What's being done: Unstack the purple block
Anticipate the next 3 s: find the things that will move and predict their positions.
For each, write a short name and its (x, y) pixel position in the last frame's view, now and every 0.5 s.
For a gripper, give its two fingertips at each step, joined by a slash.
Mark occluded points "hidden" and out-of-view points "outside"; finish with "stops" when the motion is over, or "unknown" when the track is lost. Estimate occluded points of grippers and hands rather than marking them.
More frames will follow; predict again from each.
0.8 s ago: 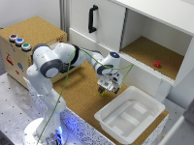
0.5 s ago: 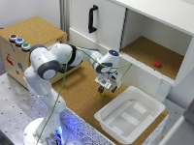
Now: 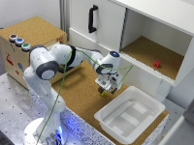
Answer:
purple block: (101, 90) (96, 90) (93, 89) stops
gripper: (108, 86)/(108, 86) (104, 85)/(104, 85) (98, 81)/(98, 81) (101, 82)/(100, 81) (108, 83)/(99, 79) stops

